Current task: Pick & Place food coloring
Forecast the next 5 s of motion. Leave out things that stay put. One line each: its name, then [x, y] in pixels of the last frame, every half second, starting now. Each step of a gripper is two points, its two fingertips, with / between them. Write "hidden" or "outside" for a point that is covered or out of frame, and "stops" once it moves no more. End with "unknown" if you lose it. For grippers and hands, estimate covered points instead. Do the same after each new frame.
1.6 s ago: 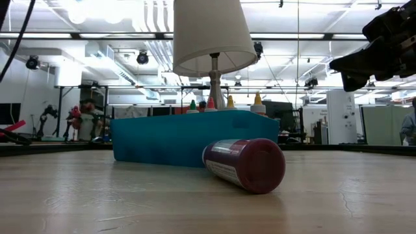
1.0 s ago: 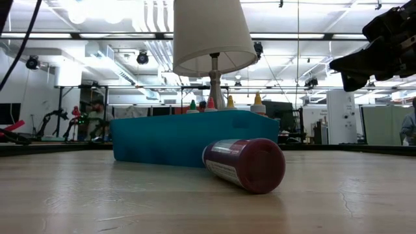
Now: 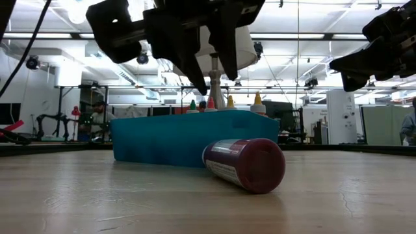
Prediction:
red food coloring bottle: [243, 164] [243, 164] [243, 164] [248, 164] [259, 164] [255, 164] [261, 165] [265, 165] [268, 164] stops
blue plastic bin: [194, 139] [194, 139] [194, 139] [194, 139] [192, 139] [186, 139] stops
robot's left gripper: [213, 87]/[234, 78] [200, 112]/[222, 104] [195, 145]/[217, 135] [202, 146]/[223, 135] [223, 163]/[243, 150] [223, 165]/[243, 153] [222, 149]/[242, 136] [223, 130]/[246, 116] [268, 77]/[270, 75] [297, 72]/[297, 72] [288, 89]/[288, 89]

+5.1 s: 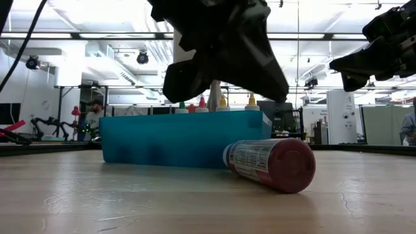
red food coloring bottle: [269, 164] [269, 164] [269, 164] [260, 164] [215, 166] [180, 168] [175, 169] stops
robot's left gripper: [286, 90]/[286, 90] [265, 110]/[265, 110] [278, 103]/[278, 103] [281, 129]/[281, 129] [235, 137]/[235, 137] [254, 100]/[254, 100] [227, 29]/[227, 29] [178, 54]/[178, 54] [162, 123]/[162, 123] [183, 130]/[183, 130] [200, 123]/[200, 123]

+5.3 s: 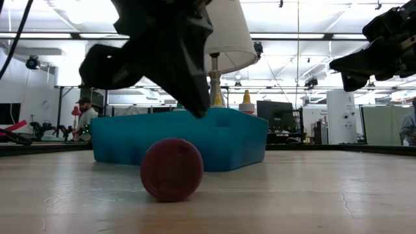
red food coloring bottle: [172, 169] [172, 169] [155, 169] [109, 162] stops
robot's left gripper: [209, 109]/[209, 109] [209, 110]/[209, 110] [192, 133]/[192, 133] [141, 154]/[141, 154] [124, 122]/[124, 122] [144, 112]/[145, 111] [140, 111]/[155, 91] [165, 113]/[177, 98] [174, 124]/[184, 114] [166, 143]/[175, 138] [162, 155]/[169, 153]

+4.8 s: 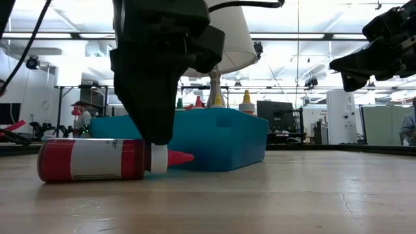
red food coloring bottle: [107, 160] [107, 160] [102, 154] [96, 147] [86, 117] [78, 78] hidden hidden hidden hidden [37, 15]
robot's left gripper: [163, 148]/[170, 145] [160, 162]/[168, 161] [159, 167]/[165, 166] [160, 165]/[164, 164] [156, 130]/[160, 127] [145, 51]/[143, 39] outside outside outside outside outside

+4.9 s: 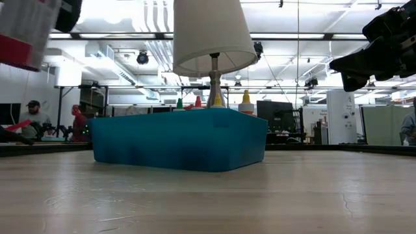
red food coloring bottle: [27, 16] [76, 11] [125, 7] [142, 36] [190, 70] [251, 99] [275, 108] [279, 101] [278, 82] [268, 64] [324, 51]
robot's left gripper: outside outside outside outside [202, 30]/[197, 20] [256, 55]/[257, 47] [276, 68]/[279, 61] [281, 60]/[284, 52] [282, 15]/[284, 4] outside outside

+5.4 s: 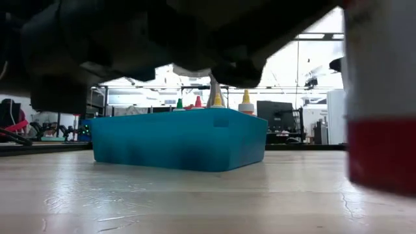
red food coloring bottle: [398, 62] [406, 101] [403, 107] stops

